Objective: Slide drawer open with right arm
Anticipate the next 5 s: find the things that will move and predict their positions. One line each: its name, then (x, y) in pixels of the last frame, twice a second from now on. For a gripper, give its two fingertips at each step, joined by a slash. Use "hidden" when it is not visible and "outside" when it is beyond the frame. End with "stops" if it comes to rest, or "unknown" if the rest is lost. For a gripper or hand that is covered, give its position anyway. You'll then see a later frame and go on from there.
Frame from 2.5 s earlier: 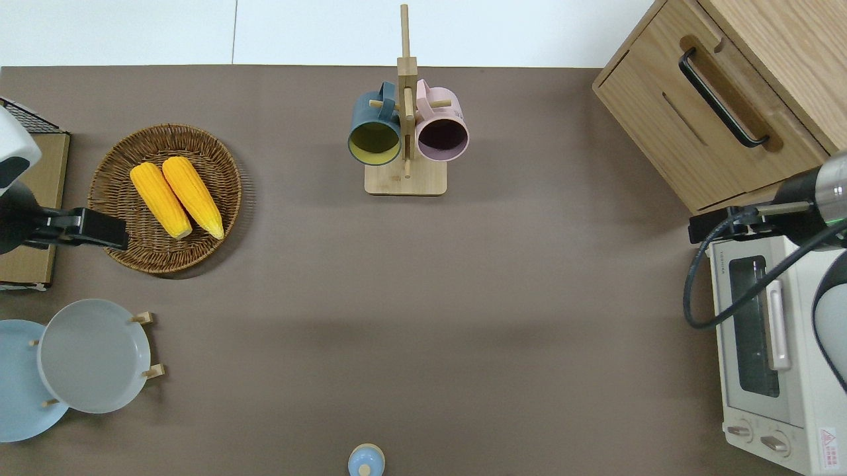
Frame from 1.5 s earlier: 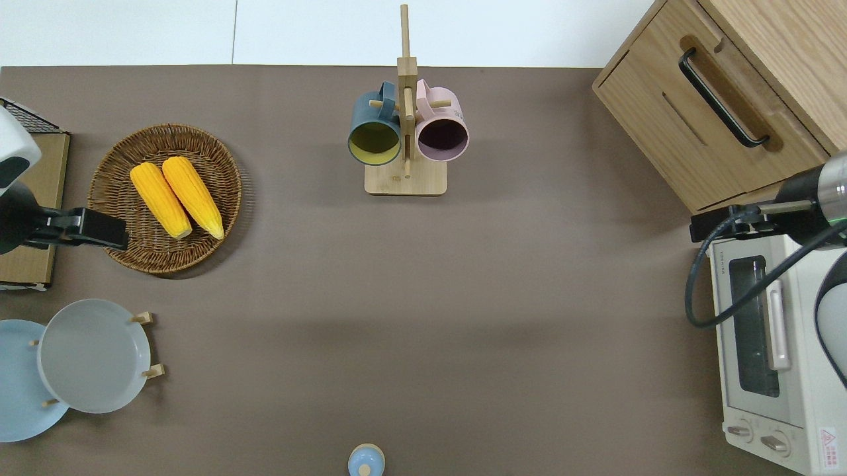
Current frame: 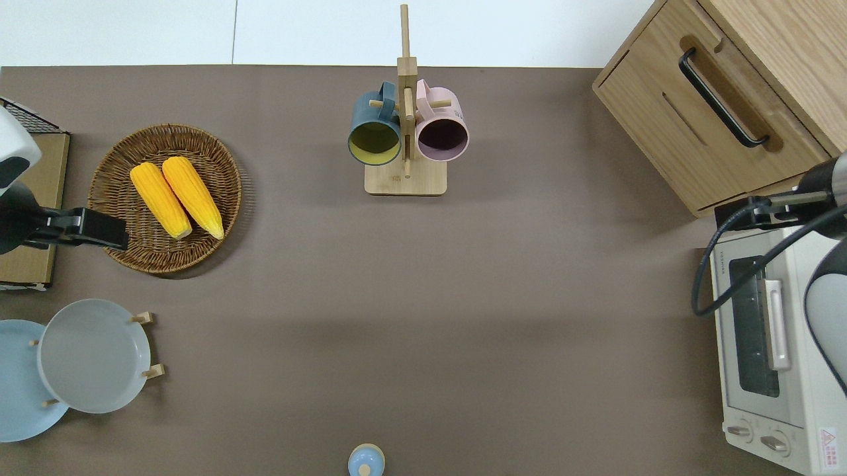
robot's right gripper: (816, 195)/(732, 210) (802, 163)/(711, 188) (792, 121)/(713, 160) (773, 93)/(711, 136) (722, 75)/(676, 110) (730, 67)/(686, 98) (732, 70)/(692, 99) (730, 67)/(694, 97) (721, 72)/(707, 86) (720, 72)/(714, 79) (702, 84)/(696, 90)

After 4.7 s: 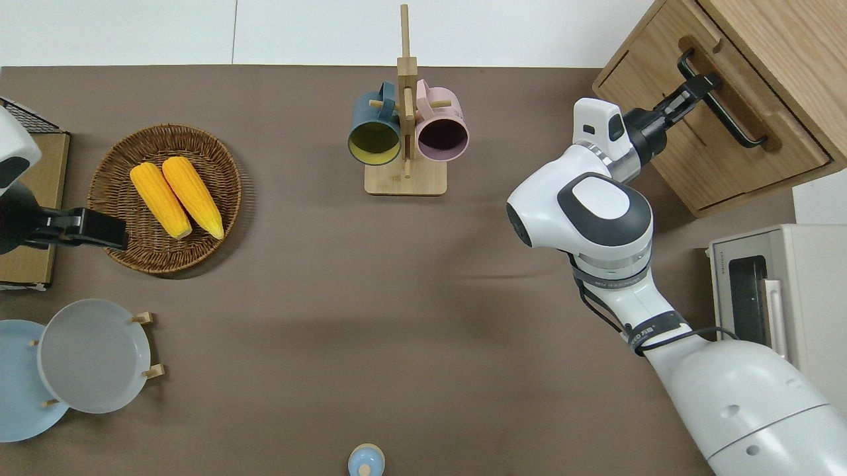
wooden drawer with black handle: (787, 58) (771, 68) (746, 85) (684, 127) (668, 138) (665, 140) stops
small green packet: hidden (745, 104) (720, 123) (654, 169) (637, 181) (633, 184) stops
robot's right gripper: (718, 73)/(711, 80) (689, 92)/(683, 98) (650, 120)/(645, 125) (597, 157)/(593, 161) (574, 174)/(570, 178) (573, 175)/(568, 180) (566, 174)/(551, 194) (548, 178)/(533, 198) (527, 192)/(506, 211) (525, 205)/(487, 225) (569, 218)/(509, 235)

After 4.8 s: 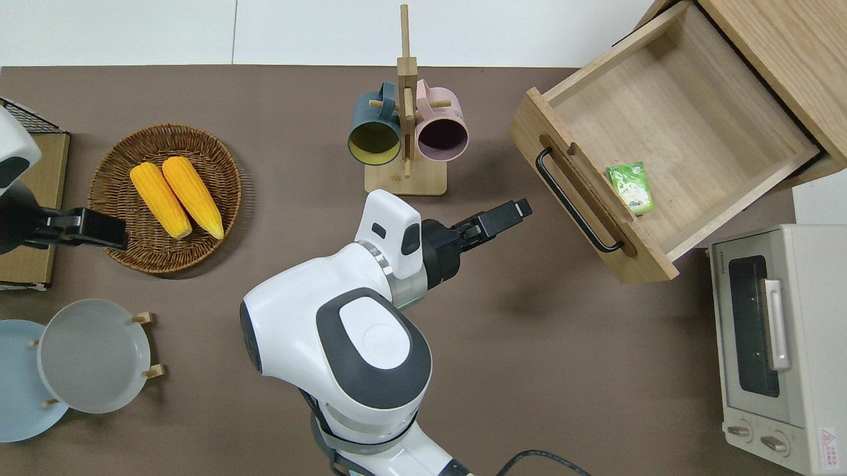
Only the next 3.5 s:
robot's right gripper: (550, 211)/(498, 229) (603, 226)/(529, 239) (682, 215)/(599, 225) (766, 210)/(690, 206) (773, 206)/(702, 198) (757, 205)/(689, 204) (746, 205)/(678, 207) (740, 205)/(673, 207)

